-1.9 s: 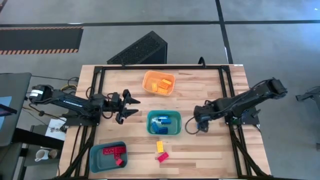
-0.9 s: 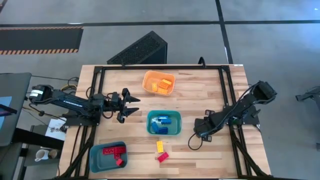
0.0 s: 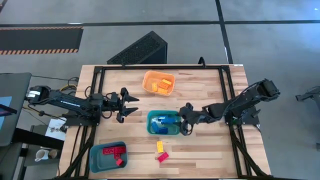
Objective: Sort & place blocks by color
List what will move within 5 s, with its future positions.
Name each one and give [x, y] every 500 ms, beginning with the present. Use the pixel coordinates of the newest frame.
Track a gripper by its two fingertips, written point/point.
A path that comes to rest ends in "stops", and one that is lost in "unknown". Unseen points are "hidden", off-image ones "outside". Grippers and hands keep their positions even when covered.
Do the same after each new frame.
blue block: [173, 120] [170, 125] stops
long red block: [163, 157] [163, 157] [163, 157] [163, 157] [163, 157] [165, 156] [165, 156] [159, 152] [154, 149] [146, 144] [139, 139]
robot's left gripper: [139, 100]/[139, 108] [139, 100]/[139, 108] [139, 100]/[139, 108] [139, 100]/[139, 108] [139, 100]/[139, 108] [134, 106]/[130, 114] [134, 106]/[130, 114] [134, 106]/[131, 114] [132, 107]/[128, 114] [127, 113]/[121, 121] [128, 110]/[123, 118]
robot's right gripper: [173, 123]/[175, 115] [167, 135]/[168, 124] [164, 152]/[164, 141] [165, 158]/[164, 147] [164, 163]/[163, 151] [166, 163]/[165, 152] [168, 163]/[168, 152] [168, 161]/[169, 152] [166, 158]/[166, 153] [147, 148]/[147, 143] [140, 144]/[140, 138]

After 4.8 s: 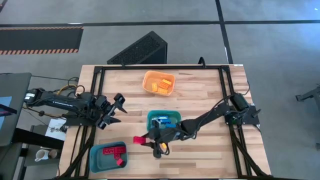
long red block: [139, 140] [138, 138] [137, 137] [133, 140] [124, 148] [120, 155] [107, 159] [106, 160] [105, 162] stops
robot's left gripper: [127, 113]/[121, 121] [126, 107]/[122, 116] [126, 106]/[122, 115] [126, 104]/[122, 113] [125, 105]/[120, 113] [126, 104]/[122, 113] [126, 104]/[122, 113] [127, 105]/[123, 113] [128, 105]/[124, 112] [132, 109]/[129, 117] [144, 122]/[141, 131]
robot's right gripper: [142, 144]/[142, 138] [139, 143]/[140, 136] [139, 142]/[139, 136] [134, 144]/[134, 138] [125, 151]/[125, 145] [121, 161]/[120, 153] [128, 157]/[128, 147] [148, 151]/[151, 143] [161, 153]/[164, 144] [161, 154]/[164, 147] [166, 155]/[167, 150]

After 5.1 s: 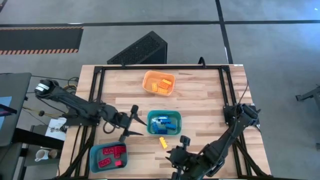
yellow block: [163, 143] [163, 143] [163, 143] hidden hidden hidden [162, 89] [159, 78] [159, 81] stops
robot's left gripper: [147, 125]/[143, 134] [156, 133]/[153, 141] [166, 144]/[161, 151] [165, 143]/[160, 148] [162, 144]/[159, 146] [163, 140]/[162, 142] [163, 90]/[162, 92] [160, 77]/[160, 80] [161, 74]/[161, 81] [149, 93]/[149, 93] [141, 95]/[140, 96]
robot's right gripper: [166, 156]/[167, 151] [172, 151]/[173, 146] [191, 140]/[192, 134] [188, 143]/[189, 136] [188, 143]/[189, 136] [187, 141]/[188, 134] [185, 138]/[187, 132] [183, 135]/[185, 129] [180, 131]/[183, 125] [177, 121]/[177, 118] [176, 107]/[176, 106]

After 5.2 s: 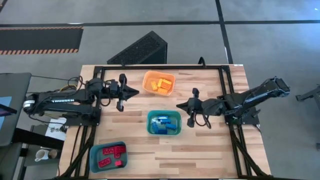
robot's left gripper: [139, 92]/[139, 92] [136, 89]/[136, 89] [133, 86]/[133, 87] [126, 90]/[126, 90] [124, 92]/[124, 92] [126, 95]/[126, 95] [118, 99]/[118, 99] [119, 107]/[119, 107] [122, 113]/[122, 113] [124, 106]/[124, 106] [124, 104]/[124, 104]
robot's right gripper: [176, 106]/[177, 105] [188, 103]/[188, 103] [200, 98]/[200, 98] [206, 99]/[206, 99] [204, 102]/[204, 102] [201, 102]/[201, 102] stops

